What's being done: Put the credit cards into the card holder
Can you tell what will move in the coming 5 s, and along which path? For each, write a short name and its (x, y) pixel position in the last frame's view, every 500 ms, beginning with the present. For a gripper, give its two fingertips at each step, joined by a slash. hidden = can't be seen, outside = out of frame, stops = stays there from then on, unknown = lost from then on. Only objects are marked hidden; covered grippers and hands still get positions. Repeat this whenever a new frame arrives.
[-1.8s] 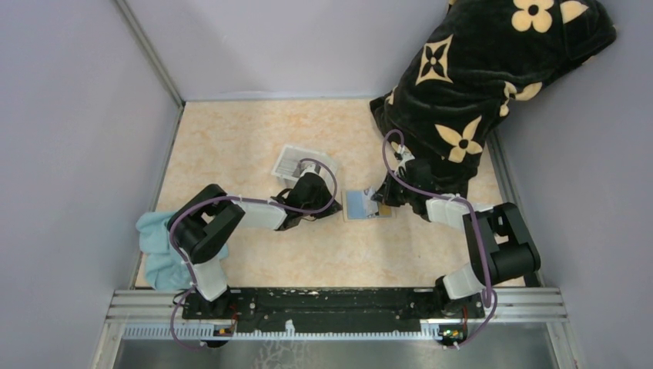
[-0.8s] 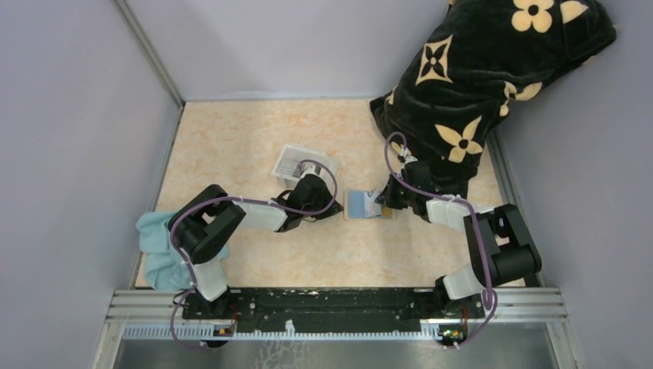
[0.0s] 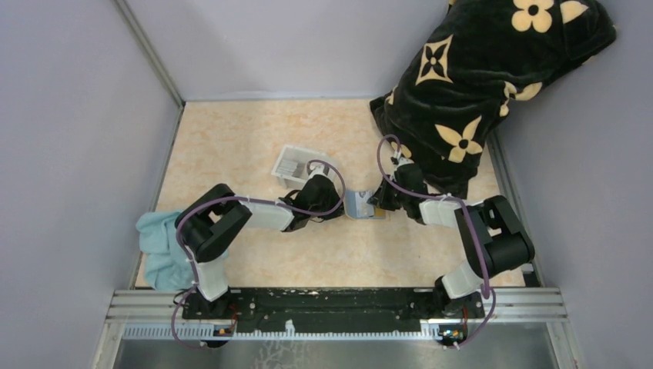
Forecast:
silver patterned credit card: (365, 203) (363, 203) (361, 203) (360, 203) (357, 203) (353, 203) (351, 204) (351, 205) hidden hidden hidden
robot's left gripper: (348, 210)/(348, 210) (333, 212)/(333, 212) (326, 211)/(326, 211) (328, 211)/(328, 211) (336, 209)/(336, 209) (337, 209)/(337, 209) (336, 210)/(336, 210) (332, 213)/(332, 213) (328, 216)/(328, 216) stops
robot's right gripper: (370, 201)/(370, 202) (367, 201)/(368, 201) (365, 201)/(365, 201) (363, 201)/(363, 201) (359, 201)/(360, 201) (354, 200)/(355, 200) (341, 200)/(356, 200) (337, 201)/(356, 201) stops

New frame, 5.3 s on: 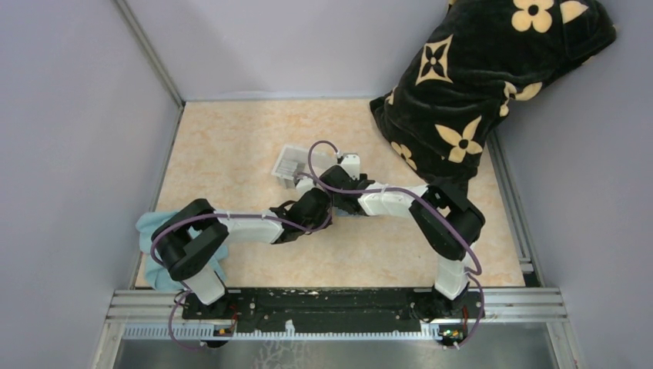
blue and tan card holder: (356, 203) hidden hidden hidden hidden (365, 212) (371, 217) (373, 220) stops
robot's left gripper: (330, 220)/(330, 220) (337, 221)/(337, 221) (334, 225)/(334, 225) (333, 226)/(333, 226) (333, 226)/(333, 226) (328, 227)/(328, 227) (326, 228)/(326, 228) (330, 231)/(330, 231) (342, 229)/(342, 229) (348, 226)/(348, 226) (348, 227)/(348, 227)
robot's right gripper: (336, 203)/(358, 202) (339, 203)/(357, 203) (334, 201)/(358, 202) (338, 202)/(357, 202) (340, 202)/(359, 203) (345, 211)/(368, 211) (349, 216)/(373, 215) (351, 223)/(376, 219) (351, 224)/(376, 218) (357, 233)/(380, 226) (357, 230)/(380, 224)

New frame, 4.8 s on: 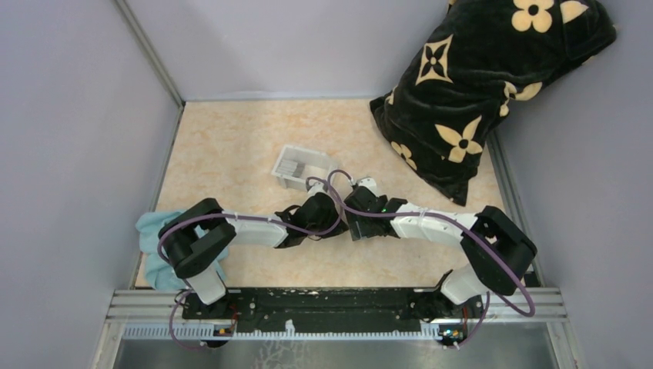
blue and tan card holder: (372, 222) (373, 222) (375, 222) (378, 221) (380, 219) (380, 219) hidden hidden hidden hidden (392, 212)
robot's left gripper: (347, 227)/(347, 227) (349, 227)/(349, 227) (351, 227)/(351, 227) (351, 226)/(351, 226) (352, 225)/(352, 225) (353, 224)/(354, 224) (357, 220)/(361, 219) stops
robot's right gripper: (357, 232)/(380, 225) (358, 231)/(381, 224) (360, 232)/(381, 226) (364, 231)/(383, 225) (365, 228)/(384, 223) (364, 229)/(384, 224) (367, 228)/(386, 223) (370, 226)/(386, 222) (374, 223)/(387, 221) (376, 223)/(388, 221) (382, 220)/(396, 218)

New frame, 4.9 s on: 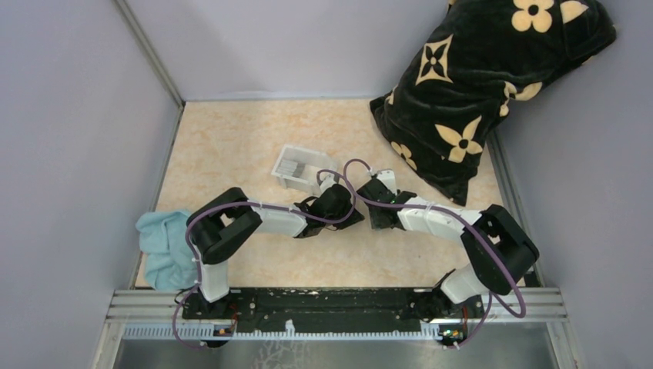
robot's left gripper: (360, 218)/(360, 218) (360, 218)/(360, 218) (360, 218)/(360, 218) (354, 221)/(354, 221) (365, 220)/(365, 220) (363, 214)/(363, 214) (325, 182)/(337, 178) (274, 198)/(286, 189) (277, 206)/(287, 197) stops
robot's right gripper: (381, 220)/(394, 218) (392, 219)/(405, 217) (396, 207)/(410, 207) (387, 208)/(407, 208) (390, 208)/(408, 209) (390, 204)/(405, 205) (354, 160)/(369, 159) (310, 146)/(325, 141) (311, 149)/(323, 143) (319, 167)/(331, 161) (323, 153)/(337, 147)

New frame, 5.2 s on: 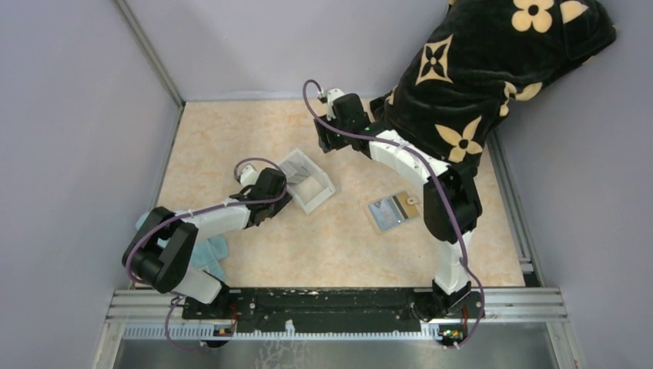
grey credit card with black stripe: (296, 172) (296, 173) (296, 174) (296, 174) (296, 174) (299, 171) (302, 168) (311, 177) (329, 204) (339, 222) (338, 227)
robot's left gripper: (279, 204)/(288, 195) (274, 209)/(284, 199) (274, 209)/(283, 198) (273, 206)/(282, 196) (273, 205)/(283, 195) (274, 204)/(283, 194) (274, 205)/(284, 195) (266, 202)/(279, 192) (290, 193)/(304, 191) (322, 207)/(332, 213) (329, 218)/(335, 225)
robot's right gripper: (319, 145)/(334, 138) (294, 160)/(306, 152) (288, 168)/(300, 161) (285, 170)/(296, 164) (285, 168)/(291, 166) (289, 167)/(292, 166) (298, 163)/(298, 162) (310, 152)/(311, 151) (333, 179)/(334, 179) (343, 215)/(343, 215) (341, 215)/(341, 214)

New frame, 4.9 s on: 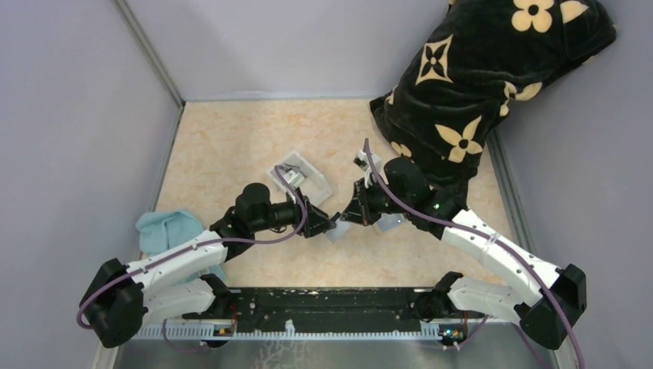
grey credit card with black stripe: (338, 227) (341, 226) (344, 223) (353, 218) (358, 218) (361, 219) (363, 220) (363, 219) stops
robot's left gripper: (329, 217)/(335, 224) (336, 227)/(336, 227) (341, 223)/(341, 223) (351, 218)/(351, 218) (362, 222)/(362, 222) (362, 220)/(362, 220) (360, 221)/(360, 221) (361, 221)/(361, 221) stops
robot's right gripper: (341, 216)/(341, 215) (343, 213)/(344, 213) (349, 204)/(358, 201) (376, 195)/(387, 193) (394, 205)/(395, 205) (401, 209)/(402, 209) (410, 202)/(411, 202) (417, 201)/(417, 201) (419, 204)/(419, 204) stops

